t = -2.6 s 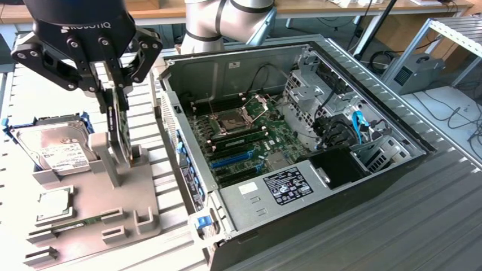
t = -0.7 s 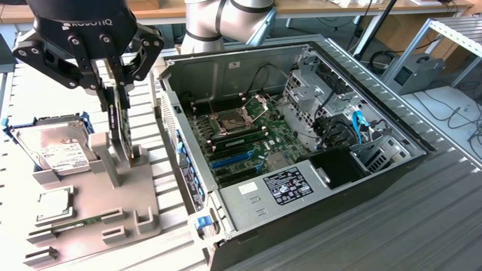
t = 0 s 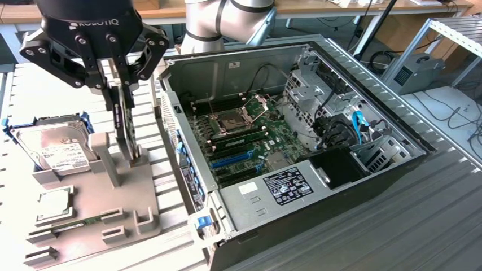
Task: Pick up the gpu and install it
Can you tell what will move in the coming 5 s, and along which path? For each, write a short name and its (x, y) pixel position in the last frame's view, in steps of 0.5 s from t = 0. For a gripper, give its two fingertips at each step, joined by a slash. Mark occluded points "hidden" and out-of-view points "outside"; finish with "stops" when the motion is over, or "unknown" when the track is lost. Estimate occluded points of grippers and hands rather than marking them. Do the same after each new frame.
graphics card: (123, 117) (126, 116) (131, 114) (140, 113) (148, 111) (162, 108) (185, 105) (189, 104) (193, 104) (196, 103) (199, 103)
black two-finger gripper: (112, 110)/(129, 108) (116, 109)/(132, 107) (122, 108)/(138, 106) (131, 106)/(146, 104) (140, 105)/(155, 103) (154, 102)/(169, 100) (176, 98)/(191, 96) (181, 97)/(195, 95) (184, 97)/(198, 95) (188, 96)/(201, 94) (190, 96)/(204, 93)

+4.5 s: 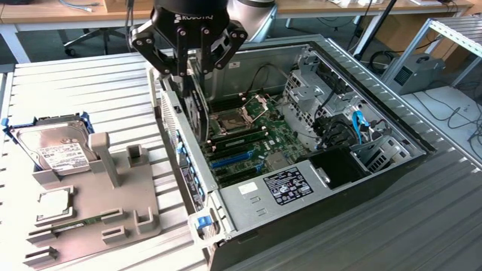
graphics card: (196, 103) (199, 103) (201, 103) (204, 102) (207, 102) (209, 101) (212, 100) (214, 100) (217, 99) (219, 99) (222, 98)
black two-finger gripper: (188, 96)/(201, 94) (190, 96)/(204, 93) (193, 95)/(207, 93) (196, 95)/(209, 92) (198, 94)/(212, 92) (201, 94)/(215, 91) (204, 93)/(217, 91) (206, 93)/(220, 91) (208, 92)/(222, 90) (211, 92)/(224, 90) (214, 92)/(227, 90)

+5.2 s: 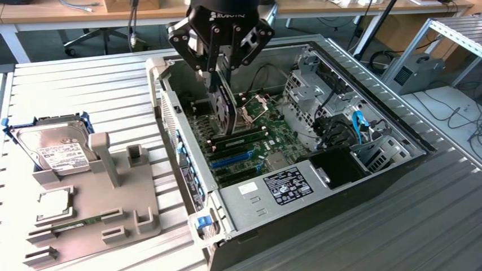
graphics card: (223, 98) (226, 97) (228, 97) (231, 96) (233, 96) (236, 95) (238, 95) (241, 94) (243, 94) (245, 93) (247, 92)
black two-finger gripper: (215, 92)/(227, 90) (217, 91)/(230, 89) (220, 91)/(233, 89) (223, 90)/(235, 88) (225, 90)/(238, 88) (227, 89)/(240, 87) (230, 89)/(243, 87) (232, 88)/(245, 86) (235, 88)/(247, 86) (237, 87)/(250, 85) (239, 87)/(252, 85)

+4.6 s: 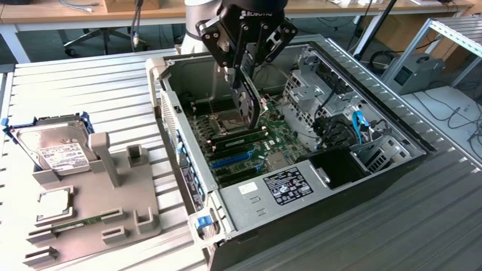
graphics card: (246, 93) (248, 92) (250, 91) (253, 91) (255, 90) (258, 90) (260, 89) (262, 89) (264, 89) (267, 88) (269, 88)
black two-finger gripper: (237, 87)/(250, 85) (240, 87)/(253, 85) (243, 87)/(255, 84) (245, 86)/(257, 84) (248, 86)/(260, 84) (250, 85)/(262, 83) (253, 85)/(265, 83) (256, 84)/(267, 82) (258, 84)/(269, 82) (260, 84)/(271, 81) (262, 83)/(274, 81)

